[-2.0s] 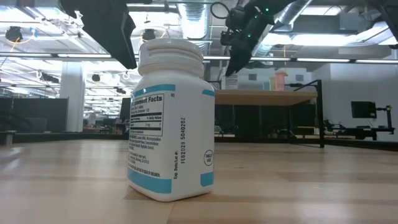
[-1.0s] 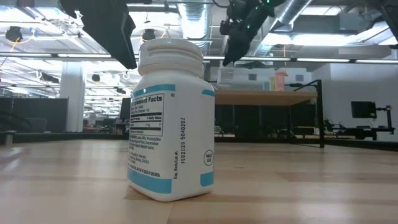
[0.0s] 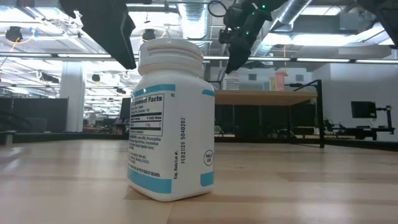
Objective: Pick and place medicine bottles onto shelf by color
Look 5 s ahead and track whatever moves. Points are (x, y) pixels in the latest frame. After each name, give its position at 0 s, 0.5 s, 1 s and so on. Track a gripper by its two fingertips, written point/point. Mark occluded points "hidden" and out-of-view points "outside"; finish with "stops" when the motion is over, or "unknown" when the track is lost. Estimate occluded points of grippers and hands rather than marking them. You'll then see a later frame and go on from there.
white bottle with blue stripes: (172, 121) (172, 121) (172, 121) (172, 121) (172, 121) (172, 121) (222, 133) (285, 149) (347, 164) stops
robot's left gripper: (134, 68)/(130, 69) (134, 69)/(130, 69) (126, 71)/(121, 69) (113, 54)/(96, 39) (133, 66)/(99, 50) (142, 102)/(100, 92) (183, 118)/(131, 112) (218, 96)/(193, 85) (231, 91)/(235, 81) (214, 91)/(204, 64) (227, 107)/(221, 79)
robot's right gripper: (226, 73)/(228, 75) (227, 43)/(229, 48) (256, 8)/(251, 23) outside outside outside outside/(378, 26) outside/(379, 17) outside/(383, 15) outside outside/(397, 139)

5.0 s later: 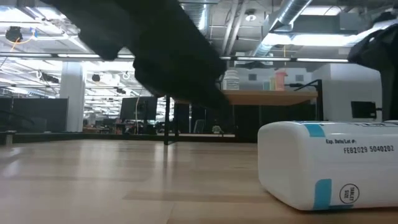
white bottle with blue stripes: (349, 164) (338, 162) (338, 163) (333, 165) (313, 166) (301, 164) (306, 163) (310, 161) (321, 160) (335, 159) (334, 159)
robot's left gripper: (227, 107)/(221, 79) (226, 112)/(223, 89) (225, 114)/(220, 92) (222, 116)/(218, 96) (221, 118)/(218, 100) (218, 122)/(213, 106) (214, 126)/(208, 113) stops
robot's right gripper: outside/(397, 139) outside/(359, 137) outside/(351, 138) outside/(359, 162) outside/(337, 154) (393, 152)/(317, 150) (383, 150)/(310, 148) (375, 145)/(331, 144) outside/(371, 84) outside/(385, 90) outside/(345, 117)

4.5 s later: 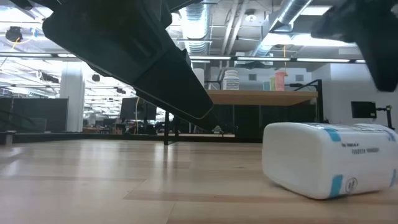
white bottle with blue stripes: (335, 159) (334, 159) (333, 159) (331, 159) (325, 159) (324, 158) (323, 158) (324, 158) (325, 159) (325, 159) (322, 154)
robot's left gripper: (214, 125)/(206, 114) (215, 125)/(207, 113) (216, 125)/(209, 114) (218, 125)/(211, 114) (218, 125)/(211, 114) (219, 129)/(215, 117) (269, 125)/(294, 121) (261, 128)/(285, 125) (260, 129)/(282, 127) (257, 125)/(283, 123) (259, 125)/(287, 123)
robot's right gripper: outside/(385, 90) outside/(345, 117) outside/(329, 138) outside/(331, 162) (388, 133)/(362, 131) outside/(377, 119) outside outside outside/(387, 64) (355, 120)/(347, 125) (352, 144)/(344, 147)

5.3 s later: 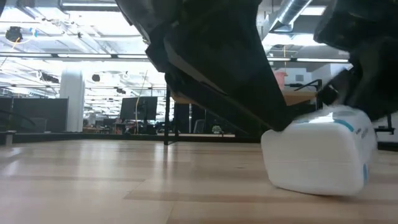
white bottle with blue stripes: (320, 150) (314, 131) (321, 142) (335, 154) (338, 155) (337, 147) (335, 135) (333, 122) (333, 126) stops
robot's left gripper: (258, 130)/(283, 128) (256, 131)/(279, 132) (257, 130)/(280, 130) (255, 131)/(278, 133) (264, 124)/(291, 122) (276, 149)/(305, 154) (282, 159)/(314, 164) (276, 169)/(307, 176) (279, 173)/(316, 171) (258, 164)/(284, 158) (209, 104)/(209, 86)
robot's right gripper: (339, 126)/(330, 130) (317, 82)/(309, 89) (313, 54)/(304, 63) (341, 85)/(330, 90) (359, 127)/(353, 127) (372, 158)/(364, 156) (360, 129)/(350, 129) (343, 76)/(333, 81) (346, 56)/(335, 65) (353, 71)/(342, 77) outside

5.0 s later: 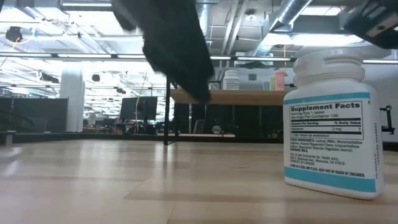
robot's left gripper: (209, 104)/(209, 86) (164, 14)/outside (140, 2)/outside outside outside outside stops
robot's right gripper: outside outside outside outside outside/(255, 3) outside/(305, 38) (335, 2)/(292, 47) outside/(277, 37) outside/(296, 52) (357, 36)/(285, 69) (364, 46)/(290, 76)

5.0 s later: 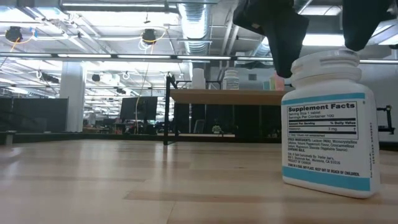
white bottle with blue stripes: (330, 126) (329, 126) (324, 121) (297, 97) (264, 52) (243, 42) (242, 57) (241, 71) (240, 77) stops
robot's right gripper: (364, 46)/(290, 76) (372, 71)/(295, 93) (360, 70)/(294, 91) (314, 75)/(288, 87) (264, 12)/(258, 22) (240, 43)/(239, 45) (247, 52)/(242, 54) (247, 61)/(242, 63) (242, 68)/(236, 70) (237, 60)/(232, 61) (252, 39)/(243, 49)

